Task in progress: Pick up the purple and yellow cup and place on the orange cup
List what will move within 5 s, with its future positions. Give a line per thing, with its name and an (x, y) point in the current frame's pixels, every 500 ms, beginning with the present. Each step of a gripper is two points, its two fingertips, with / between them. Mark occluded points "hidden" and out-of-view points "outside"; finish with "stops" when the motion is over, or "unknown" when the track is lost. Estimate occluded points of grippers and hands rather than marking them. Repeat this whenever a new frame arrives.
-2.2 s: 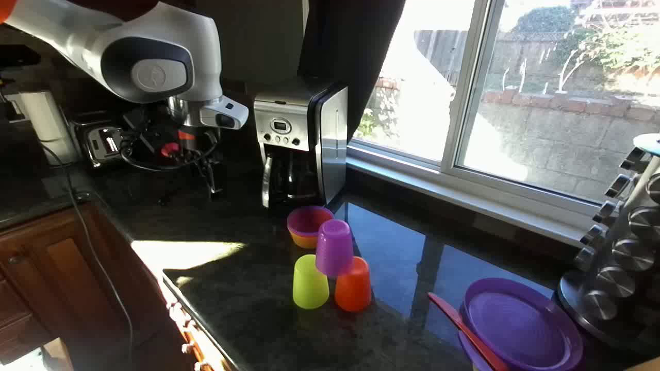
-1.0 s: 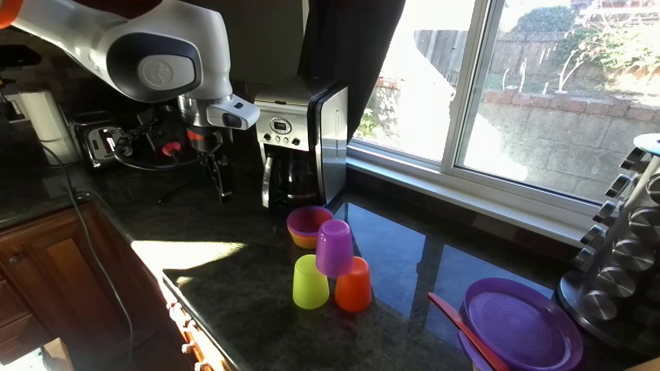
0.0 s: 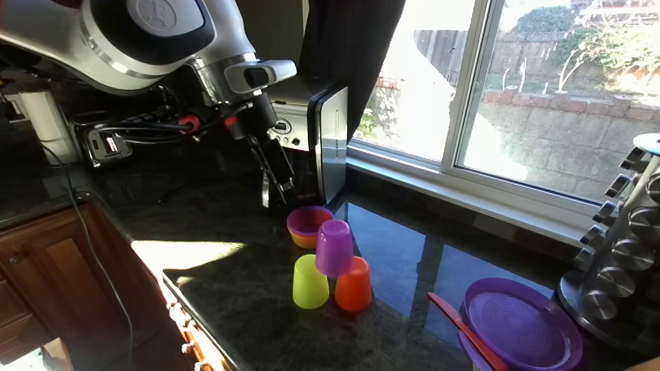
purple cup: (334, 248) (334, 248) (334, 248) (334, 248) (334, 248) (334, 248) (334, 248) (335, 246) (344, 245) (349, 252) (350, 264)
gripper: (294, 200)/(280, 187) (297, 203)/(283, 189) (313, 223)/(294, 198) (327, 231)/(306, 204) (339, 232)/(317, 207) (343, 238)/(321, 213) (343, 245)/(322, 221) (340, 245)/(325, 228) (351, 240)/(335, 222) (355, 251)/(340, 232) (355, 263)/(341, 243)

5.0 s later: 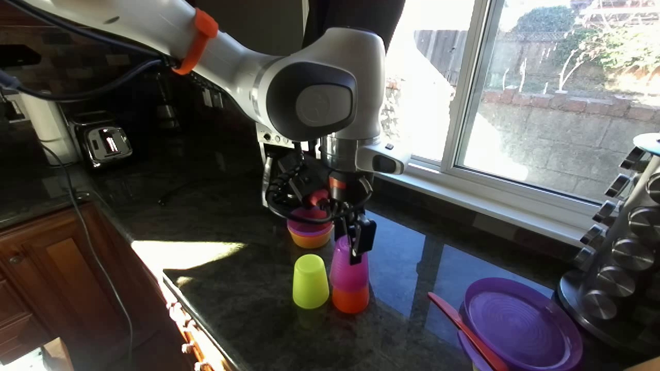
purple cup: (350, 264) (351, 279) stops
yellow cup: (310, 281) (310, 281) (310, 281) (310, 281) (310, 281) (310, 280) (311, 273) (313, 241) (331, 229) (341, 241) (347, 260)
gripper: (355, 263)/(341, 243) (353, 264)/(337, 236) (315, 252)/(308, 224) (303, 262)/(299, 233) (307, 272)/(303, 242) (309, 278)/(306, 251) (308, 277)/(306, 256) (308, 241)/(307, 219) (326, 224)/(324, 200) (347, 238)/(342, 214) (351, 247)/(346, 224)

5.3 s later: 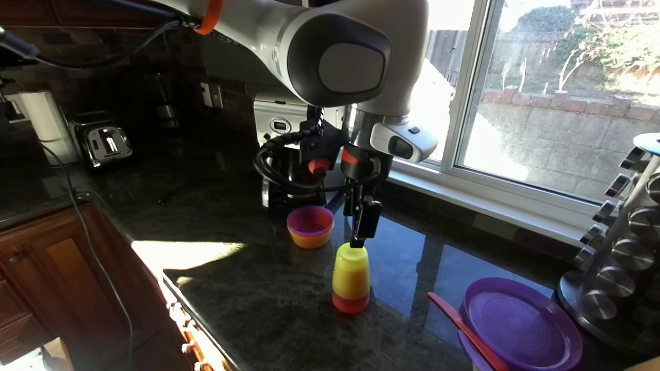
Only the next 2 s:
gripper: (357, 247)/(350, 219) (361, 235)/(350, 204) (368, 212)/(341, 183) (356, 206)/(323, 181) (349, 210)/(316, 184)

